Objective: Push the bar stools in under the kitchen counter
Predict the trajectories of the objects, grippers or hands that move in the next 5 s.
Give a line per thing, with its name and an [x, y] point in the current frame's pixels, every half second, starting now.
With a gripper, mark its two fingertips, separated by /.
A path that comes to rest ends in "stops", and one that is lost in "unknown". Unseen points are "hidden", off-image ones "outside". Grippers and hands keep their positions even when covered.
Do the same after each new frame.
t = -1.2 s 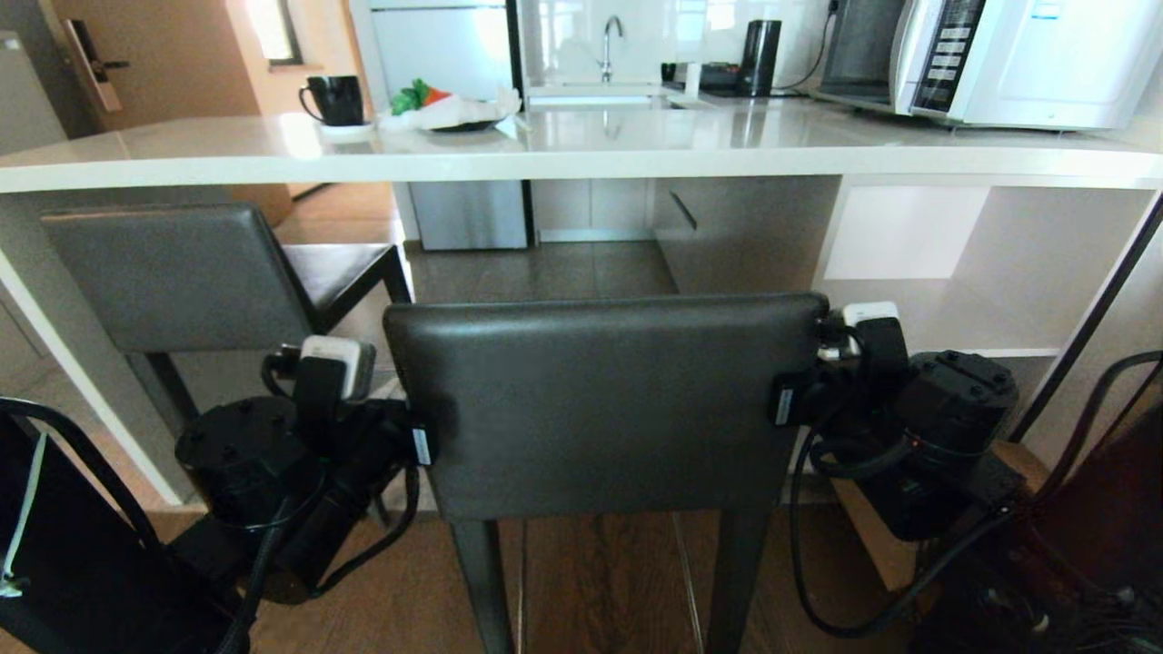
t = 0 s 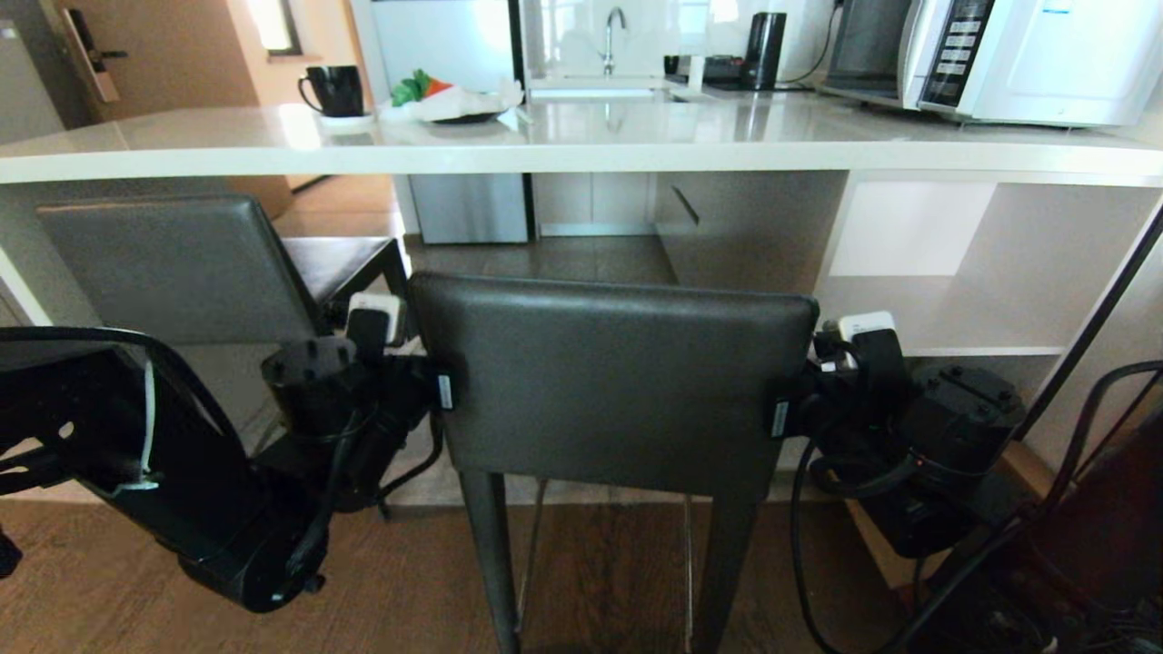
robot's left gripper: [465, 337]/[468, 337] [459, 347]/[461, 348] [456, 347]/[459, 347] [458, 344]/[461, 345] [459, 346]/[461, 346] [459, 343]/[461, 344] [458, 340]/[461, 341] [452, 342]/[455, 342] [383, 325]/[386, 325] [203, 327]/[207, 327] outside
robot's right gripper: [753, 349]/[756, 348] [757, 336]/[760, 336] [757, 344]/[759, 344] [755, 347]/[757, 346] [754, 347]/[757, 347] [755, 348]/[757, 347] [756, 347]/[759, 346] [765, 348]/[768, 348] [824, 365]/[828, 364] [953, 358]/[957, 358] outside

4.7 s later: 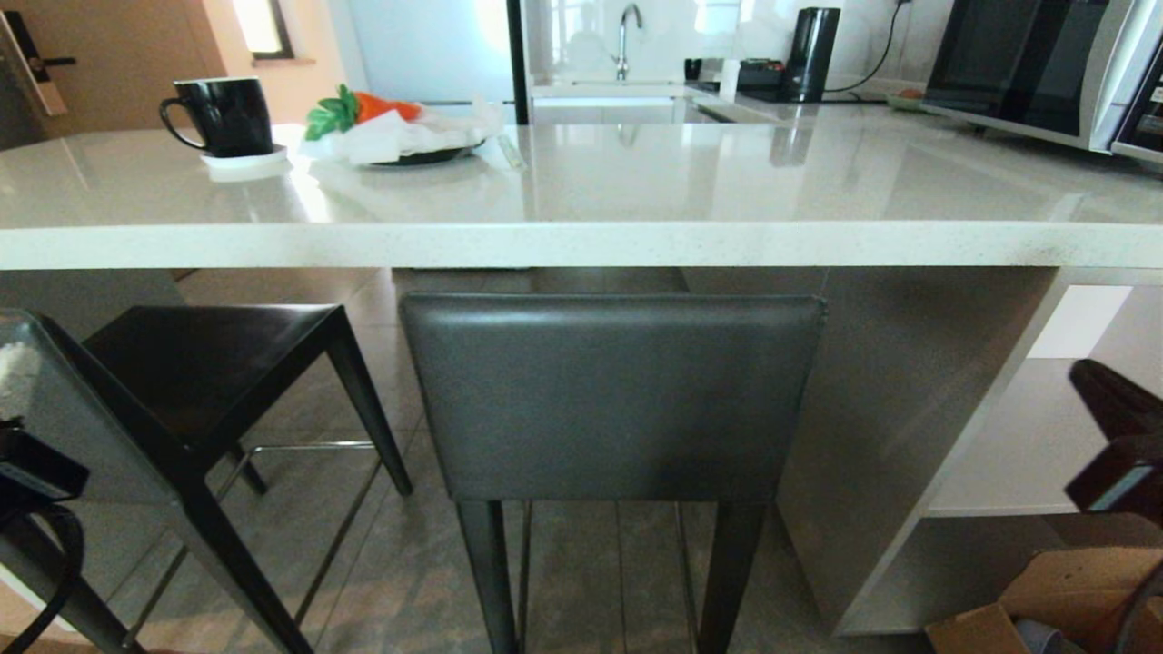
dark gray leather bar stool: [611, 427] [611, 427] [611, 427] [611, 427] [611, 427] [610, 420] [604, 392] [600, 355] [629, 368] [658, 381] [703, 398]
robot's left gripper: [32, 336]/[37, 335] outside outside outside outside stops
robot's right gripper: [1066, 352]/[1071, 352] outside outside outside outside outside stops

